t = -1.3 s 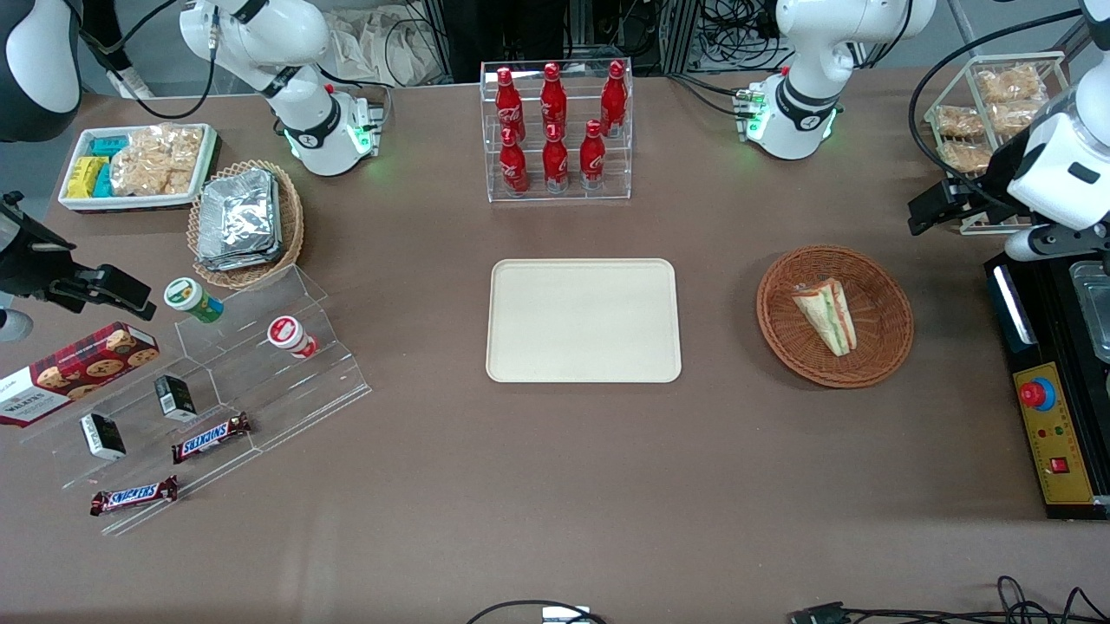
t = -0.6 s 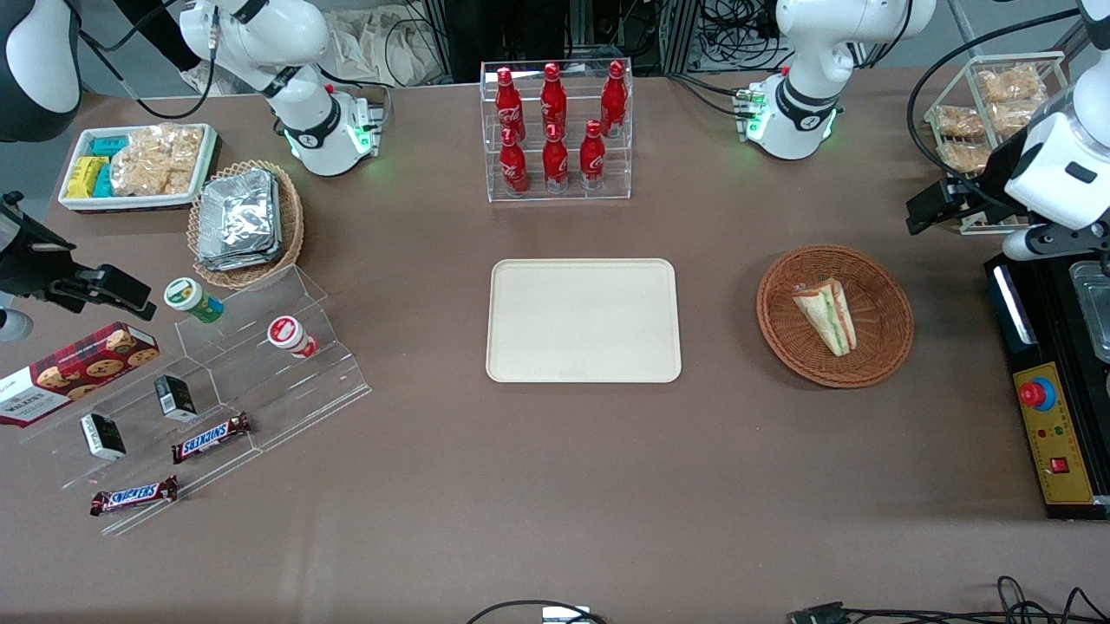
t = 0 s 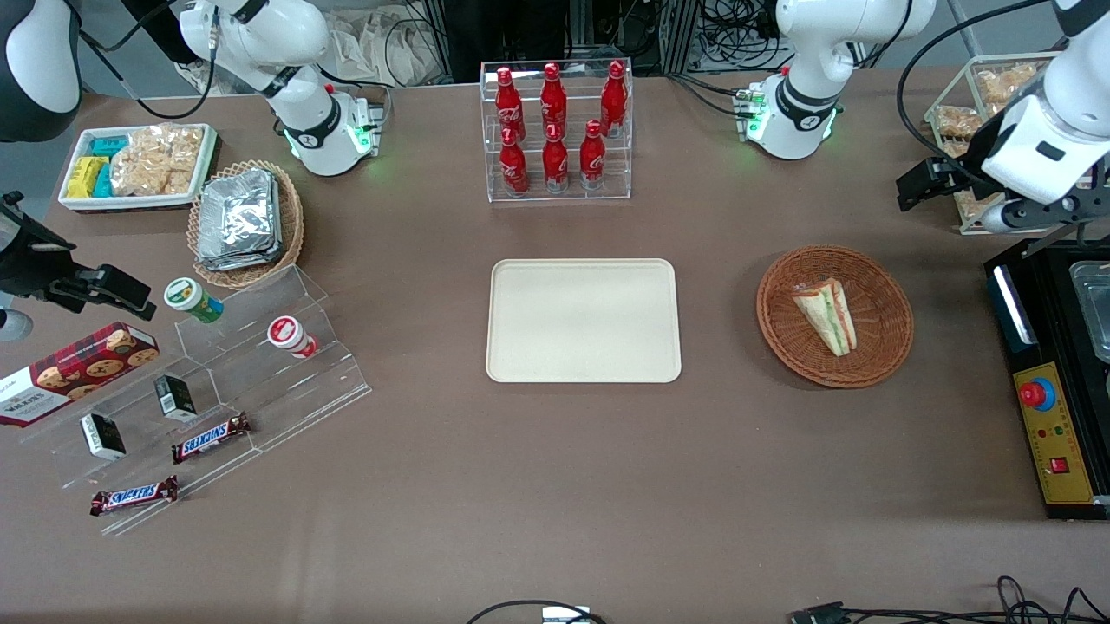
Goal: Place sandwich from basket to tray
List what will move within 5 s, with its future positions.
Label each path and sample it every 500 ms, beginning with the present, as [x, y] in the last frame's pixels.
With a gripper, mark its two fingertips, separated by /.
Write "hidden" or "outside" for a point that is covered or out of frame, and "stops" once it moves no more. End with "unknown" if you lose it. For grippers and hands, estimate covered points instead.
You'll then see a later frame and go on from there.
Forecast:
triangular sandwich: [827, 315] [827, 315] [827, 315] [827, 315] [827, 315] [840, 305] [855, 292] [824, 283] [767, 275] [711, 268] hidden
gripper: [904, 204]/[972, 193] [896, 217]/[960, 201] [850, 277]/[898, 255] [827, 309]/[869, 287] [809, 313]/[848, 293] [817, 310]/[836, 299] [836, 298]/[847, 292] [905, 229]/[916, 225] [892, 192]/[905, 188] [733, 218]/[745, 214] [652, 238]/[665, 236]

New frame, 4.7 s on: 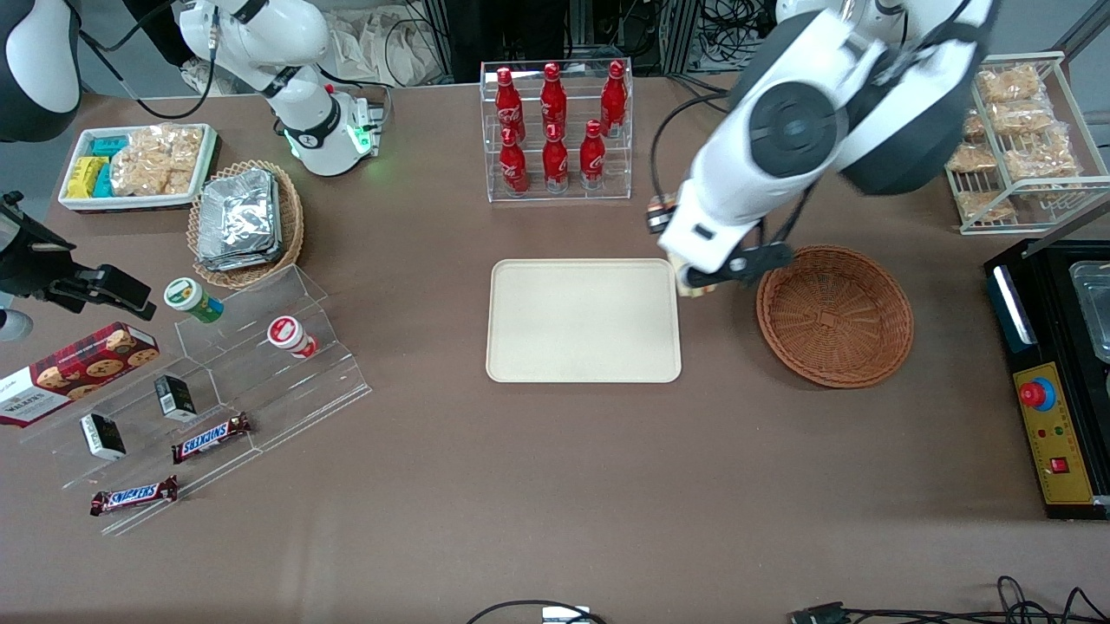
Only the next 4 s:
triangular sandwich: [690, 265] hidden hidden [645, 319] stops
gripper: [678, 229]/[691, 226] [641, 241]/[652, 240] [636, 277]/[646, 277] [643, 300]/[653, 300] [638, 305]/[656, 304] [633, 304]/[678, 301] [658, 274]/[713, 267] [789, 232]/[856, 223] [883, 218]/[951, 208]

